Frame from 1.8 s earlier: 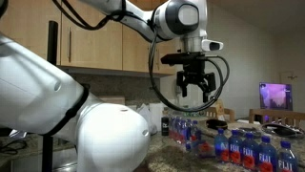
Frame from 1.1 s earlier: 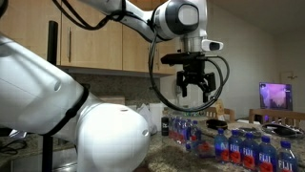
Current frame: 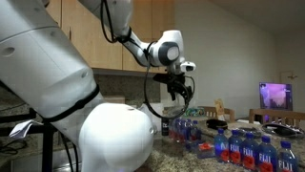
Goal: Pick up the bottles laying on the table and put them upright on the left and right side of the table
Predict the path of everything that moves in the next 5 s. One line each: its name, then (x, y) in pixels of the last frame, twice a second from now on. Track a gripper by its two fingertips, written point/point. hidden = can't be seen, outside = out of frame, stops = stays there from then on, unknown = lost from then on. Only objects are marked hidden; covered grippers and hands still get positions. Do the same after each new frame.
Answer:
gripper: (187, 105)/(174, 101) (183, 122)/(175, 116) (185, 123)/(177, 118) (191, 130)/(182, 125) (190, 140)/(183, 134) (191, 145)/(185, 138) (191, 148)/(186, 140) (188, 152)/(185, 145) (189, 152)/(187, 148) (188, 151)/(188, 150) (186, 150)/(186, 149)

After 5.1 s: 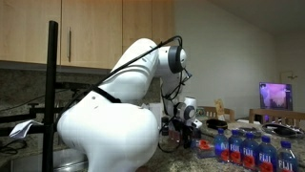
Fiji water bottle with blue cap: (198, 144) (187, 137) (175, 136) (171, 133) (167, 131) (163, 131) (165, 131) (166, 132) (162, 132) (158, 134) (162, 135)
gripper: (185, 149)/(185, 148) (174, 141)/(174, 141) (162, 139)/(161, 138) (158, 131)/(157, 130) (158, 129)/(157, 128) (146, 122)/(146, 121) (149, 114)/(149, 114) (157, 118)/(157, 117) (152, 120)/(153, 120) (149, 120)/(149, 119) (152, 126)/(152, 125)

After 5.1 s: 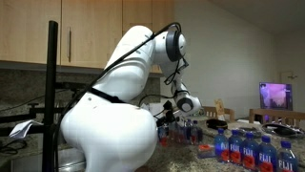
Fiji water bottle with blue cap: (163, 136) (160, 136) (157, 137) stops
gripper: (152, 126)/(153, 126) (152, 128)/(152, 127) (149, 125)/(149, 125) (149, 124)/(149, 124) (149, 125)/(149, 124) (150, 123)/(151, 122) (151, 121)/(151, 121) (153, 116)/(153, 116) (157, 114)/(157, 112) (164, 115)/(159, 111) (166, 117)/(158, 113)

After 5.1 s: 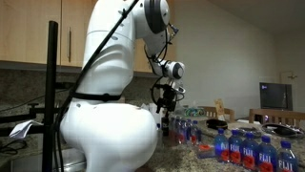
gripper: (166, 117)/(158, 113) (172, 118)/(165, 113) (183, 117)/(177, 112) (191, 126)/(187, 123) (188, 128)/(185, 126) (190, 131)/(187, 128) (196, 141)/(193, 138) (203, 148)/(198, 144) (208, 153)/(203, 149) stops

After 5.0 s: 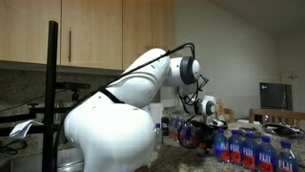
Fiji water bottle with blue cap: (207, 151) (204, 151) (201, 150) (197, 150) (193, 150) (192, 151) (191, 153) (193, 151) (196, 149) (199, 148) (201, 146)
gripper: (207, 154)/(204, 151) (203, 157)/(200, 153) (200, 157)/(197, 154) (195, 157)/(192, 154) (189, 157)/(186, 154) (185, 158)/(186, 154) (185, 160)/(187, 155) (184, 162)/(187, 159) (190, 153)/(194, 151) (193, 156)/(200, 154) (197, 156)/(206, 156)

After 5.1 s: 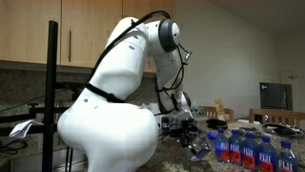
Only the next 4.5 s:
Fiji water bottle with blue cap: (202, 146) (205, 148) (208, 149) hidden hidden hidden hidden hidden hidden hidden
gripper: (197, 156)/(206, 157) (200, 158)/(210, 160) (203, 158)/(213, 160) (205, 156)/(217, 158) (202, 153)/(219, 156) (207, 154)/(214, 155) (198, 152)/(210, 154) (200, 149)/(215, 151) (202, 140)/(216, 139) (209, 136)/(222, 132)

